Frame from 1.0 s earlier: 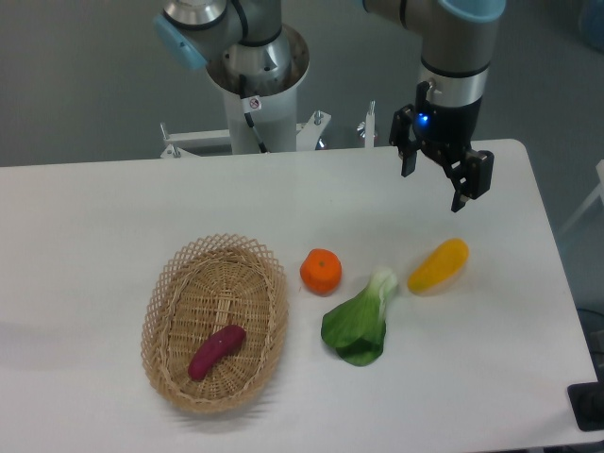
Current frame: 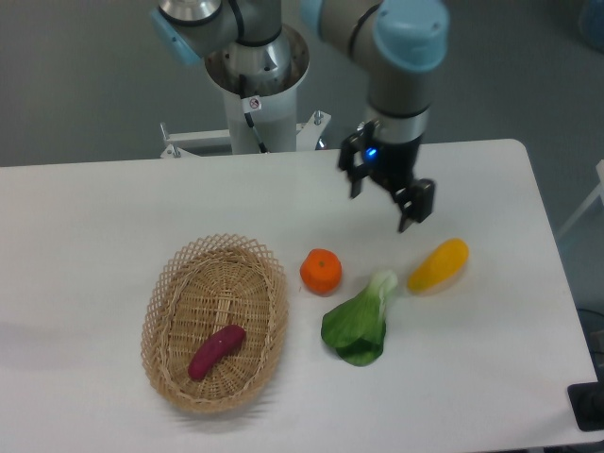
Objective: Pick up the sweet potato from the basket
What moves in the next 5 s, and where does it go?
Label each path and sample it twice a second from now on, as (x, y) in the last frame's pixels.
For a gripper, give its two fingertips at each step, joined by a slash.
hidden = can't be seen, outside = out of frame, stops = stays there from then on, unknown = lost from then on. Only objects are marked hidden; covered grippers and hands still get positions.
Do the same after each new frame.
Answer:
purple sweet potato: (216, 351) (216, 351) (216, 351) (216, 351) (215, 351) (211, 350) (235, 342) (287, 320) (339, 299) (415, 247) (438, 227)
gripper: (403, 224)/(359, 193) (338, 279)/(287, 259) (280, 316)/(233, 291) (248, 348)/(206, 320) (233, 349)/(194, 321) (228, 348)/(210, 335) (221, 347)/(217, 344) (240, 343)/(234, 338) (347, 292)/(340, 287) (435, 232)/(428, 227) (448, 221)/(442, 216)

